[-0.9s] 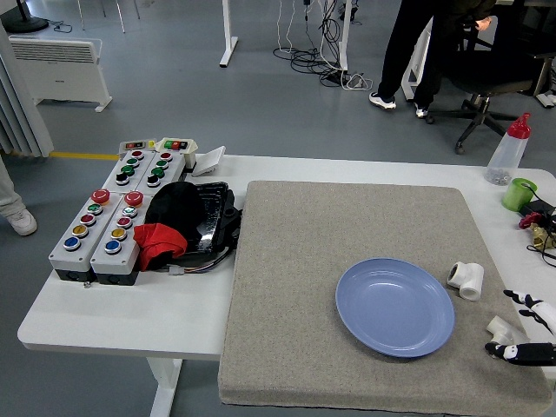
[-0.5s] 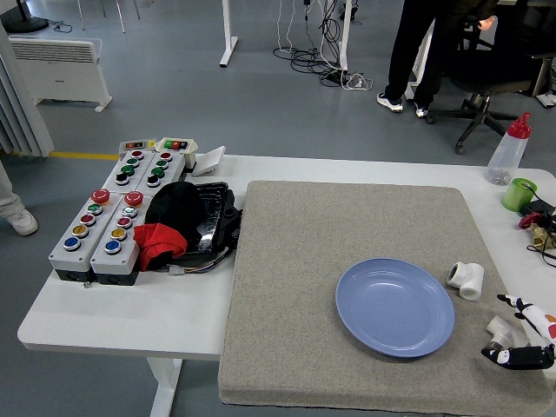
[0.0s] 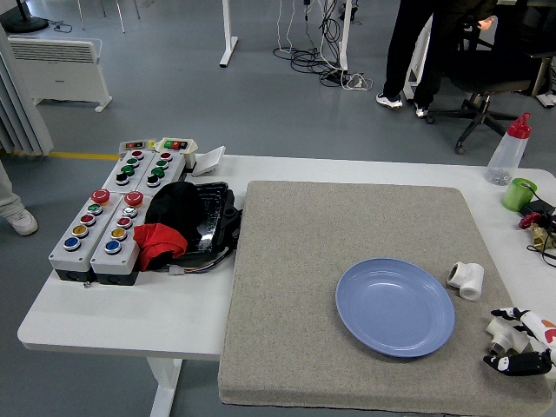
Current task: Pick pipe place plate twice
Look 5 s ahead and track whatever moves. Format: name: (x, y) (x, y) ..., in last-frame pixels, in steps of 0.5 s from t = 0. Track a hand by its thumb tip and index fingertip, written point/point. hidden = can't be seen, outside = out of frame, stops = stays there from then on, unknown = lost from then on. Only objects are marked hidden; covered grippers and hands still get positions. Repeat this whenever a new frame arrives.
white tee pipe fitting with metal thread: (506, 335) (506, 337) (495, 308) (430, 291) (380, 306) (371, 307) stops
black and white robot hand: (484, 359)/(492, 313) (488, 350)/(491, 314) (477, 322)/(480, 285) (416, 308)/(414, 269) (367, 322)/(361, 287) (357, 324)/(360, 264) (407, 281)/(414, 220) (462, 287)/(467, 232) (458, 291)/(464, 241) (458, 294)/(466, 247) (459, 295)/(460, 261)

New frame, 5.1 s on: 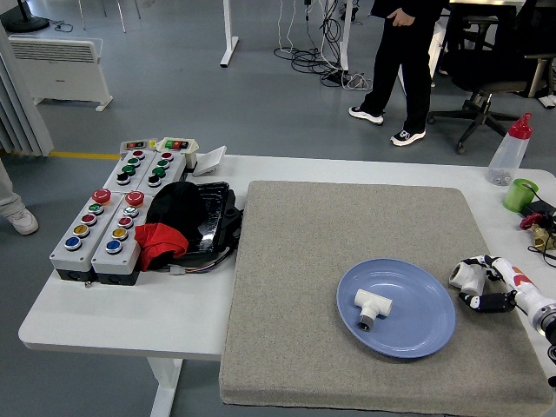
white elbow pipe fitting: (468, 280) (477, 268) (444, 263) (425, 298) (427, 306) stops
black and white robot hand: (460, 295)/(459, 264) (467, 284)/(469, 252) (439, 283)/(434, 245) (421, 321)/(411, 281) (415, 324)/(411, 266) (435, 273)/(454, 213) outside outside outside outside outside

